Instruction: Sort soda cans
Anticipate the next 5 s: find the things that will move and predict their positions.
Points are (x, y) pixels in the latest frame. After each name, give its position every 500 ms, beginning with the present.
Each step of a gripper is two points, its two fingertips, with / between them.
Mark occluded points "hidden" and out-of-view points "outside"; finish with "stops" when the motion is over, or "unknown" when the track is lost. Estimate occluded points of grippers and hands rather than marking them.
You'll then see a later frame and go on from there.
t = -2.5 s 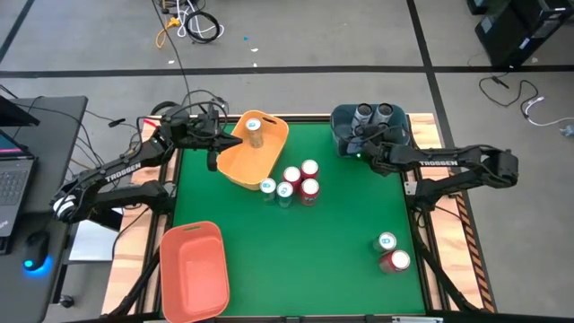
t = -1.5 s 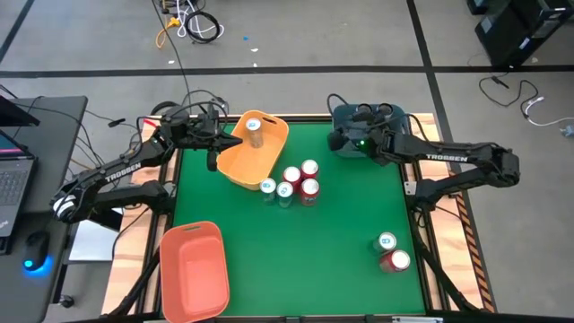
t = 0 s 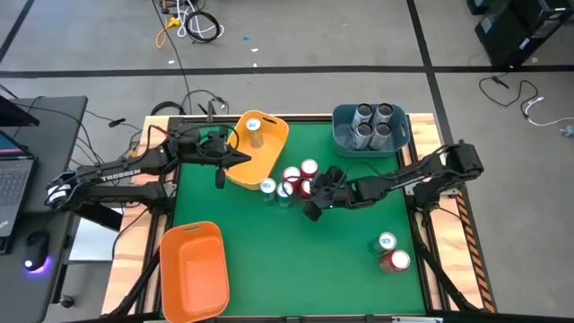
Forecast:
red soda can: (308, 191) (289, 207) (270, 224) (259, 233) (259, 233) (258, 233) (254, 234) (250, 235) stops
robot's left gripper: (252, 158)/(252, 159) (252, 161)/(252, 162) (250, 189)/(250, 189) (243, 215)/(243, 215) (237, 231)/(237, 232) (236, 234)/(236, 234) (237, 239)/(237, 240) stops
robot's right gripper: (302, 197)/(313, 181) (299, 217)/(305, 202) (275, 239)/(279, 222) (250, 243)/(251, 226) (247, 249)/(247, 228) (259, 237)/(258, 221) (255, 238)/(256, 221) (248, 244)/(249, 227) (248, 245)/(249, 223) (246, 244)/(246, 221) (251, 237)/(252, 214)

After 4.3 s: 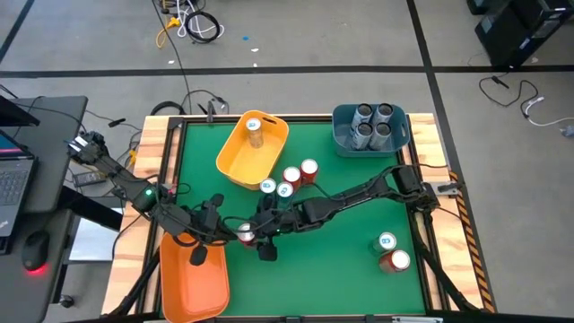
robot's left gripper: (237, 238)/(237, 239) (238, 238)/(238, 239) (238, 238)/(238, 239) (238, 238)/(238, 239) (240, 239)/(240, 239) (251, 225)/(251, 227) (261, 212)/(261, 223) (258, 212)/(260, 231) (247, 219)/(250, 238) (244, 220)/(246, 240) (245, 224)/(247, 243)
robot's right gripper: (247, 244)/(248, 222) (247, 245)/(247, 222) (263, 218)/(265, 198) (269, 210)/(269, 203) (276, 213)/(276, 212) (283, 214)/(283, 214) (292, 211)/(292, 211) (296, 215)/(296, 215) (296, 218)/(296, 218) stops

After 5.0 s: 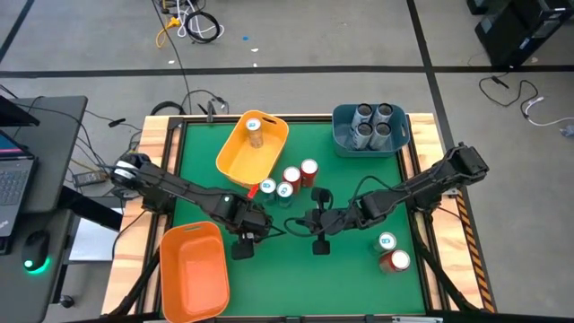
robot's left gripper: (245, 224)/(247, 243) (250, 223)/(251, 243) (249, 226)/(250, 245) (252, 228)/(253, 247) (257, 227)/(259, 246) (256, 224)/(258, 246) (256, 226)/(258, 250) (258, 228)/(257, 251) (257, 226)/(257, 244) (220, 222)/(228, 239) (193, 234)/(207, 249)

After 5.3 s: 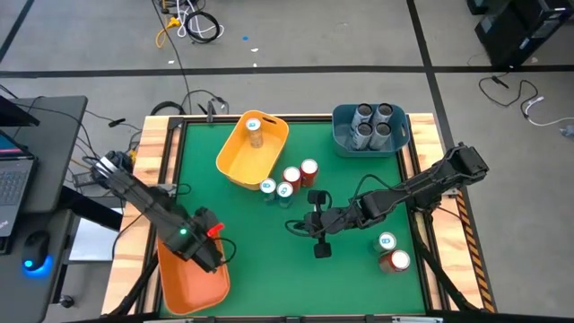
orange plastic bin: (193, 266) (206, 254) stops
robot's left gripper: (190, 226)/(202, 241) (222, 223)/(231, 238) (203, 221)/(213, 236) (199, 221)/(209, 236) (197, 221)/(208, 233) (194, 217)/(207, 233) (191, 216)/(205, 232) (187, 213)/(202, 231) (182, 205)/(198, 222) (219, 184)/(230, 203) (256, 191)/(257, 192)
robot's right gripper: (295, 227)/(295, 227) (295, 227)/(295, 227) (295, 229)/(295, 229) (296, 230)/(296, 230) (296, 231)/(296, 231) (296, 231)/(296, 231) (295, 231)/(295, 231) (295, 231)/(295, 231) (295, 231)/(295, 231) (291, 220)/(292, 216) (289, 196)/(291, 184)

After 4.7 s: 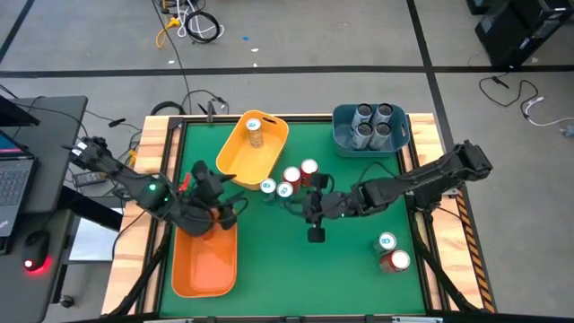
yellow plastic bin: (253, 150) (253, 150) (253, 150) (253, 150) (249, 149) (245, 149) stops
slim blue and silver can: (284, 195) (284, 195) (284, 195) (284, 195) (282, 173) (280, 152) (277, 131) (276, 136) (274, 141) (273, 146) (267, 145)
slim blue and silver can: (268, 190) (268, 190) (268, 190) (268, 190) (264, 188) (259, 185) (255, 182) (253, 186) (252, 189) (251, 193) (254, 194)
robot's left gripper: (236, 175)/(245, 190) (261, 194)/(261, 194) (254, 182)/(254, 182) (255, 172)/(255, 172) stops
robot's right gripper: (291, 211)/(291, 203) (283, 196)/(286, 181) (279, 197)/(284, 177) (281, 197)/(284, 182) (282, 200)/(283, 186) (278, 190)/(279, 175) (274, 131)/(278, 119) (268, 137)/(272, 126) (269, 139)/(274, 128) (268, 145)/(273, 134) (268, 150)/(274, 138)

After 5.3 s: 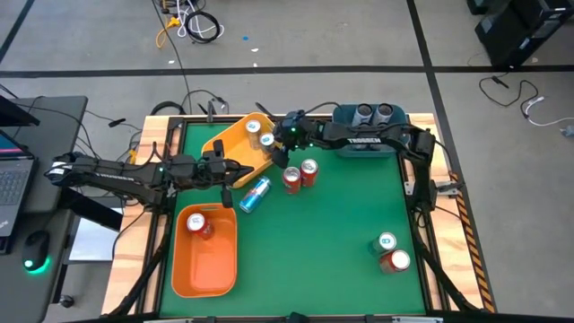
slim blue and silver can: (255, 195) (255, 195) (254, 194) hidden hidden hidden (242, 174) (231, 146) (237, 139) (244, 142) (244, 143)
robot's left gripper: (254, 169)/(254, 169) (249, 166)/(249, 166) (227, 155)/(227, 155) (227, 155)/(227, 155) (227, 156)/(227, 156) (227, 155)/(227, 155) (221, 147)/(221, 147) (217, 147)/(217, 147) (215, 141)/(215, 141) (231, 136)/(231, 136) (223, 125)/(223, 125)
robot's right gripper: (267, 149)/(273, 136) (264, 164)/(263, 145) (252, 207)/(246, 192) (255, 212)/(248, 199) (264, 215)/(254, 202) (259, 214)/(252, 205) (239, 167)/(235, 152) (221, 149)/(221, 134) (226, 138)/(230, 125) (237, 141)/(241, 128) (237, 143)/(242, 132)

